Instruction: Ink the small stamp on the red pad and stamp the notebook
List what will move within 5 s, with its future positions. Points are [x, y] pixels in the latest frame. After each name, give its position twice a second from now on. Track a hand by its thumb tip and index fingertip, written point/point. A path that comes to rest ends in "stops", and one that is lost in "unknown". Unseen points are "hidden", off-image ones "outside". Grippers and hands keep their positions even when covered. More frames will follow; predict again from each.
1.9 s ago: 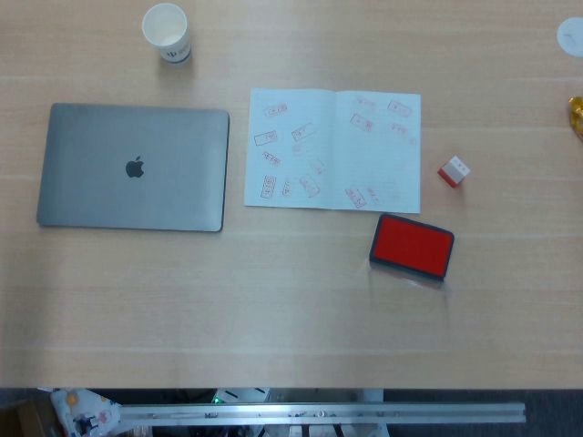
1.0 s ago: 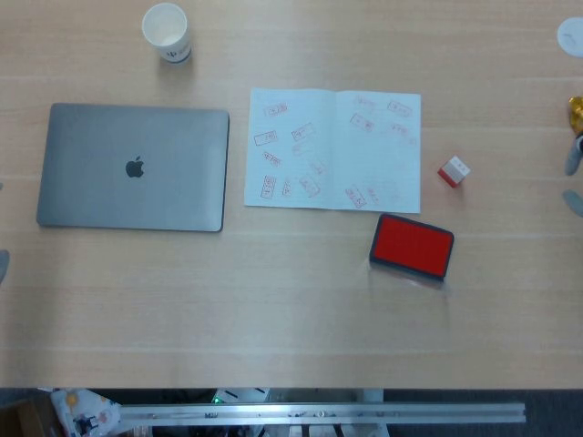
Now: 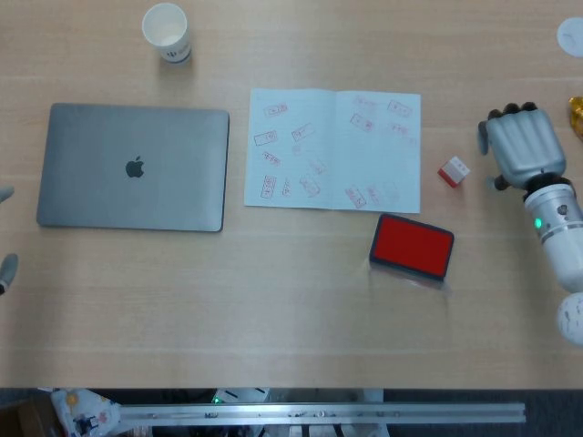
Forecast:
small red and white stamp: [454, 171] [453, 172] [450, 174] [448, 174] [449, 171] [448, 169] [442, 174] [422, 199] [417, 229] [414, 243] [414, 245]
right robot hand: [489, 183]/[484, 151] [477, 185]/[471, 159] [463, 187]/[455, 163] [458, 185]/[452, 162] [460, 180]/[454, 162] [458, 179]/[451, 160] [453, 182]/[445, 164] [433, 203]/[421, 187] [428, 233]/[413, 217] [424, 247]/[409, 231] [424, 249]/[409, 234]
left robot hand: [13, 257]/[11, 190] [8, 257]/[5, 191] [5, 259]/[3, 192] [3, 259]/[0, 193] [2, 260]/[0, 194] [1, 262]/[0, 195] [0, 263]/[0, 196] [1, 262]/[0, 197] outside outside outside

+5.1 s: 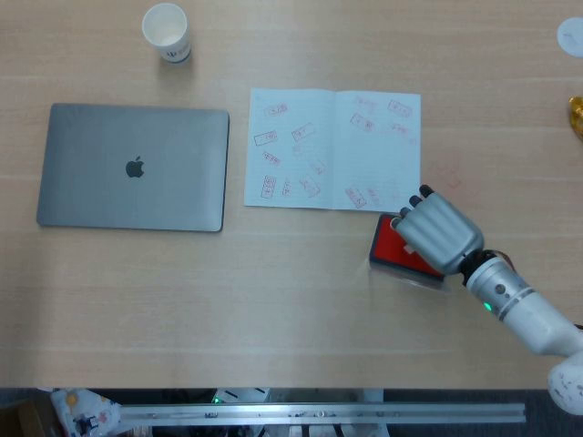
small red and white stamp: [414, 246] [414, 248] [423, 207] [416, 175] [395, 165] [376, 164] [369, 166] [365, 165] [364, 165] [368, 158] [379, 142]
right robot hand: [424, 249]/[409, 235] [424, 251]/[410, 237] [434, 212]/[421, 196] [428, 181]/[416, 164] [405, 171]/[394, 155] [386, 170]/[374, 154] [378, 172]/[366, 155] [374, 171]/[362, 154] [373, 170]/[361, 154] [377, 164]/[366, 147] [389, 147]/[378, 131]

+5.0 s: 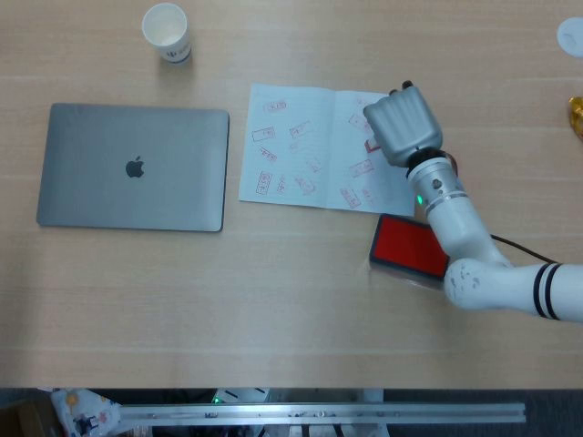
small red and white stamp: [379, 142] [379, 144] [378, 147] [378, 147] [378, 147] [375, 147] [374, 147] [387, 145] [427, 159] [436, 187] [441, 192]
right robot hand: [389, 147]/[378, 131] [388, 149]/[378, 133] [386, 153]/[377, 137] [386, 153]/[376, 137] [385, 153]/[376, 137] [383, 153]/[373, 137] [382, 153]/[373, 137] [397, 151]/[387, 135] [437, 164]/[427, 148] [446, 192]/[435, 176] [451, 197]/[439, 181]

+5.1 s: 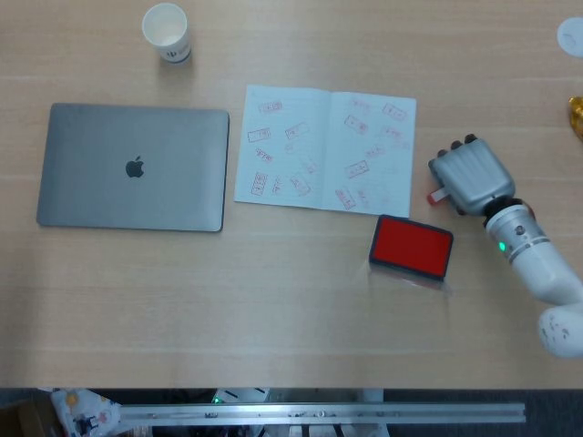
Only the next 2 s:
right robot hand: [452, 198]/[440, 182] [454, 198]/[440, 181] [471, 187]/[456, 164] [496, 169]/[484, 143] outside

